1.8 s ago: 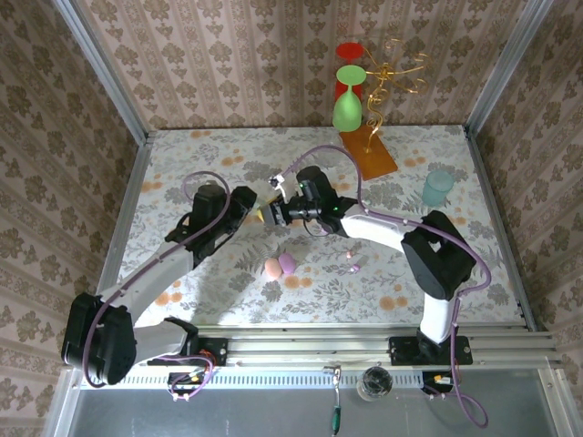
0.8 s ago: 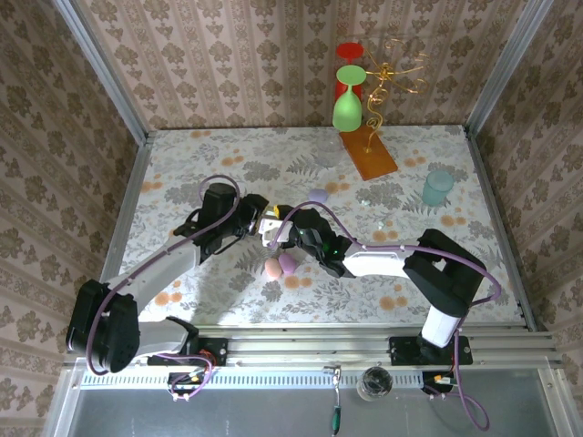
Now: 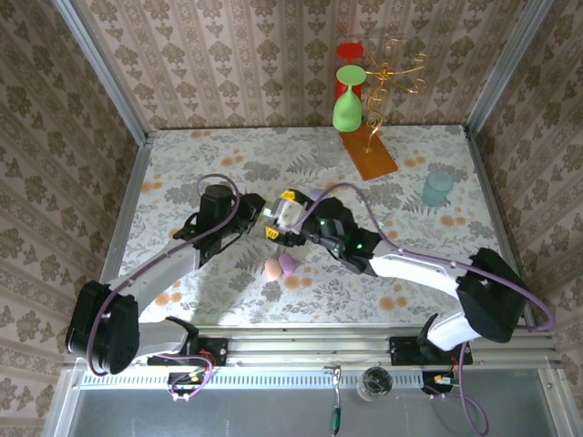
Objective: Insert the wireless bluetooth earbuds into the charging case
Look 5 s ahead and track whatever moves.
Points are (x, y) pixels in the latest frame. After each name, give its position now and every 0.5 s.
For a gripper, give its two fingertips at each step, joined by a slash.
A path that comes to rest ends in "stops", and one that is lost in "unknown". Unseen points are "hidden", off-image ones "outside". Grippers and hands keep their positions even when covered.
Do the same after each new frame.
mint green charging case: (267, 211) (271, 194) (280, 192) (281, 192) (296, 192) (304, 196) (300, 206) stops
robot's left gripper: (262, 205)/(264, 201) (264, 190)/(266, 186) (275, 187)/(277, 184) (274, 187)/(276, 181) (262, 189)/(276, 175) (267, 195)/(287, 221) (290, 200)/(299, 229) (302, 198)/(307, 221) (304, 202)/(307, 218) stops
robot's right gripper: (269, 225)/(282, 197) (288, 187)/(299, 191) (283, 188)/(286, 196) (285, 189)/(286, 193) (300, 192)/(302, 195) (310, 200)/(311, 202) (308, 208)/(309, 211) stops

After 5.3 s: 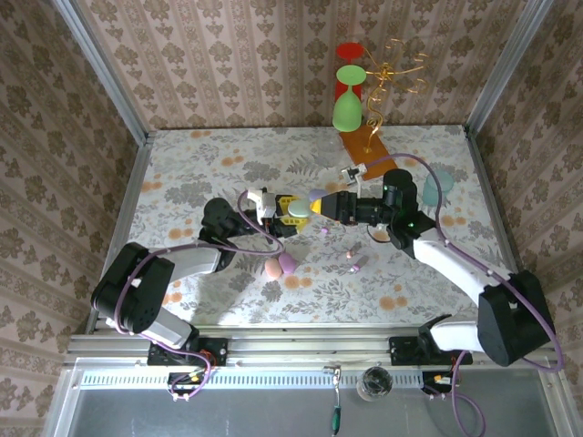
robot's left gripper: (305, 206)/(307, 218) (304, 210)/(306, 222) (302, 213)/(304, 224) (303, 216)/(304, 228) (300, 212)/(302, 224) (300, 215)/(301, 227) (304, 221)/(304, 233) (304, 220)/(304, 232) (294, 210)/(296, 222) (301, 217)/(302, 228) (303, 219)/(303, 231)
robot's right gripper: (311, 206)/(318, 210) (303, 224)/(320, 202) (304, 210)/(325, 191) (306, 204)/(329, 188) (320, 195)/(341, 181) (310, 211)/(326, 193) (304, 210)/(310, 201) (303, 211)/(314, 196) (347, 196)/(364, 192) (375, 201)/(392, 207) (374, 215)/(389, 219)

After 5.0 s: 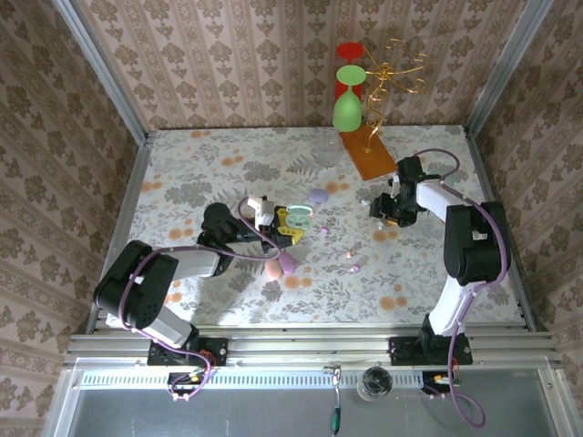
mint green charging case: (298, 217) (298, 217) (299, 218) (299, 218) (299, 218) (303, 212) (307, 207) (311, 202) (316, 199) stops
robot's left gripper: (303, 219)/(303, 231) (303, 219)/(303, 231) (303, 220)/(304, 232) (303, 220)/(304, 232) (303, 221)/(304, 232) (303, 219)/(304, 230) (305, 210)/(309, 220) (313, 201)/(318, 211) (317, 200)/(323, 209) stops
robot's right gripper: (374, 215)/(389, 220) (371, 216)/(386, 220) (371, 218)/(383, 222) (373, 220)/(380, 222) (373, 221)/(379, 223) (374, 222)/(379, 223) (382, 216)/(387, 218) (364, 210)/(369, 211) (334, 199)/(339, 199) (315, 196)/(320, 196) (311, 200)/(316, 200)

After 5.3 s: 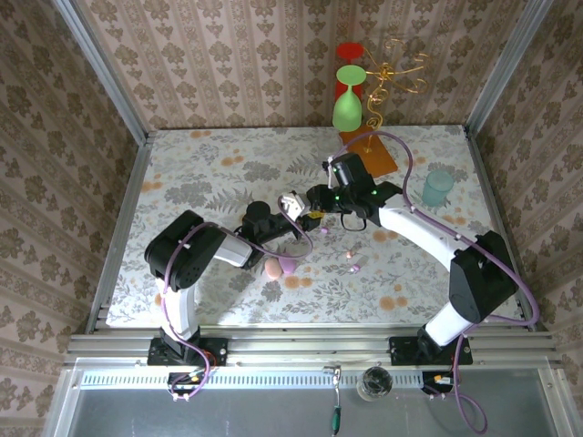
mint green charging case: (315, 201) (308, 202) (307, 207) (307, 207) (307, 207) (307, 208) (306, 211) stops
robot's left gripper: (318, 201)/(324, 210) (309, 203)/(315, 212) (310, 207)/(316, 217) (309, 208)/(315, 217) (309, 208)/(315, 218) (310, 208)/(316, 218) (307, 211)/(312, 220) (306, 214)/(312, 224) stops
robot's right gripper: (309, 199)/(318, 199) (358, 185)/(369, 189) (372, 197)/(379, 203) (366, 199)/(371, 204) (365, 196)/(368, 200) (364, 198)/(367, 201) (359, 203)/(363, 205) (335, 209)/(340, 209) (318, 207)/(323, 206) (316, 210)/(321, 209) (316, 214)/(320, 212)

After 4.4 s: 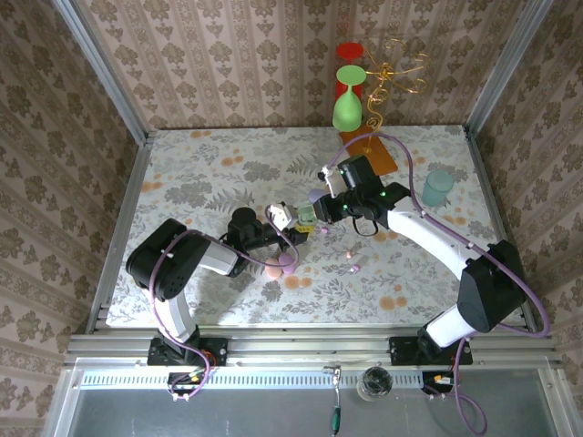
mint green charging case: (307, 215) (307, 215) (306, 215) (306, 215) (305, 216) (305, 215) (306, 210) (307, 203) (315, 198) (331, 195) (347, 207)
robot's left gripper: (308, 216)/(313, 226) (308, 216)/(313, 226) (309, 216)/(314, 226) (309, 215)/(313, 225) (308, 216)/(312, 226) (306, 213)/(311, 223) (308, 205)/(313, 216) (310, 199)/(315, 210) (309, 197)/(317, 212) (301, 203)/(315, 232) (289, 208)/(306, 238)
robot's right gripper: (316, 209)/(321, 207) (316, 213)/(321, 211) (313, 215)/(319, 213) (310, 215)/(323, 209) (304, 195)/(326, 190) (305, 200)/(327, 196) (316, 196)/(329, 203) (309, 200)/(312, 205) (312, 199)/(314, 202) (335, 193)/(339, 196) (352, 204)/(357, 208)

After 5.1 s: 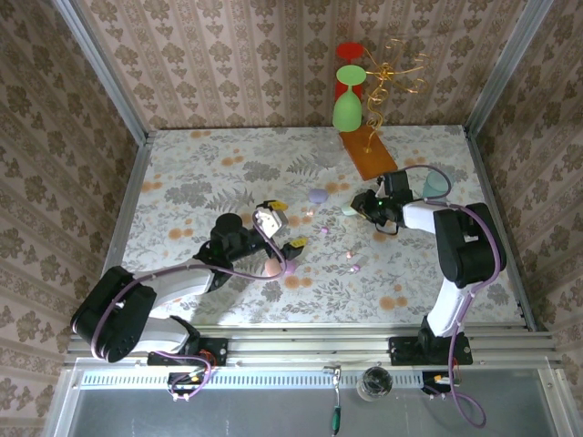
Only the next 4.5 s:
peach charging case: (272, 268) (272, 268) (272, 268) (276, 267) (279, 267) (283, 266) (289, 263) stops
purple charging case: (287, 263) (287, 263) (287, 263) (290, 262) (293, 260) (296, 258) (300, 254) (302, 250) hidden hidden
robot's left gripper: (288, 208)/(306, 237) (275, 211)/(299, 234) (221, 220)/(253, 223) (207, 226)/(238, 224) (207, 228)/(239, 226) (208, 229)/(240, 228) (211, 227)/(243, 227) (217, 228)/(247, 228) (219, 227)/(250, 228) (241, 234)/(270, 237)
robot's right gripper: (353, 205)/(358, 209) (357, 193)/(373, 200) (308, 230)/(330, 227) (281, 259)/(303, 252) (288, 261)/(308, 254) (294, 257)/(315, 249) (304, 250)/(322, 245) (300, 254)/(321, 247) (293, 260)/(316, 250) (297, 254)/(312, 250)

